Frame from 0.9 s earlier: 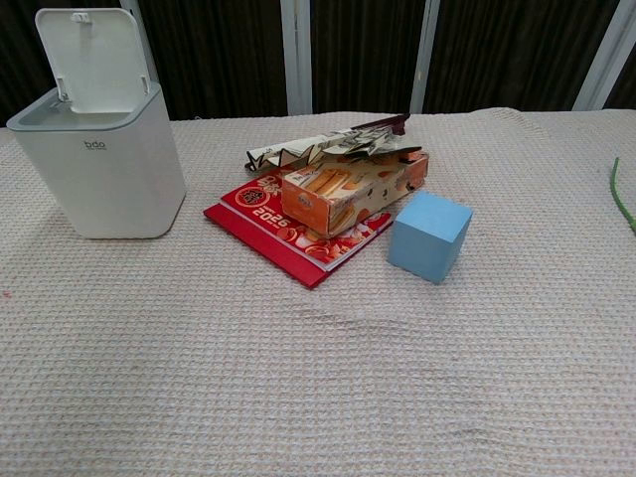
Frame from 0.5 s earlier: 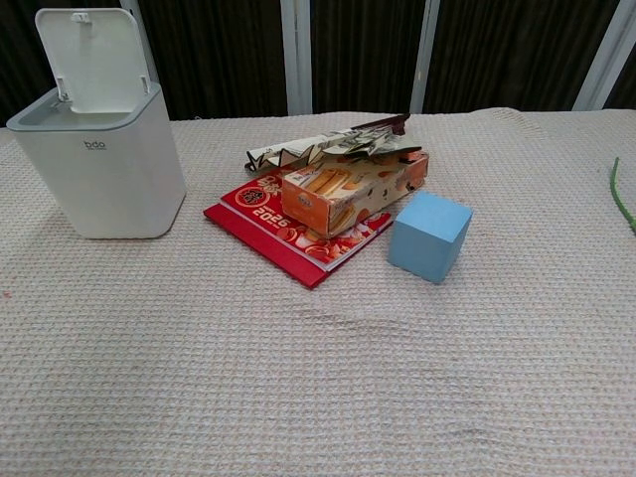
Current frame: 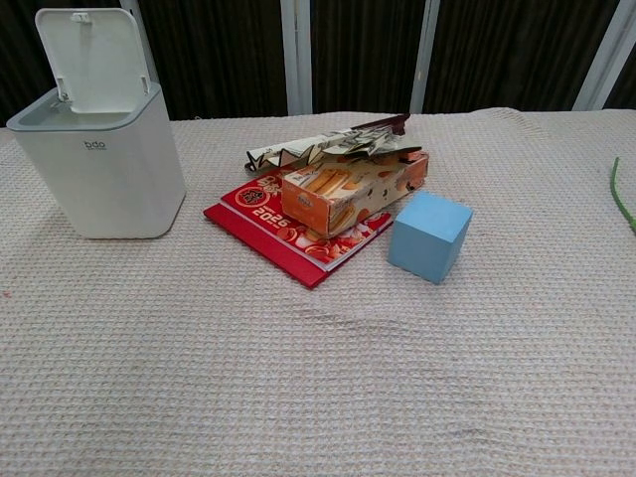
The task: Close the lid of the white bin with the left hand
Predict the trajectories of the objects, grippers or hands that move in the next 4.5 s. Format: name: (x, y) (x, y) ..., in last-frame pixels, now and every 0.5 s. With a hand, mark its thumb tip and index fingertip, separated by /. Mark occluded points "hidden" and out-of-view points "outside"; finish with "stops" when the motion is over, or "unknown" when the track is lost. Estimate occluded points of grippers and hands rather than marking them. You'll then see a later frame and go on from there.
white bin lid: (94, 61) (94, 61) (94, 61) (94, 61) (91, 61) (82, 68) (82, 94) (87, 103) stops
left robot hand: outside outside (36, 8)/(68, 4) (67, 22)/(99, 20) (65, 21)/(98, 18) (44, 34)/(84, 32) (29, 78)/(78, 90) (32, 97)/(82, 107) (37, 105)/(86, 114) (41, 67)/(81, 67)

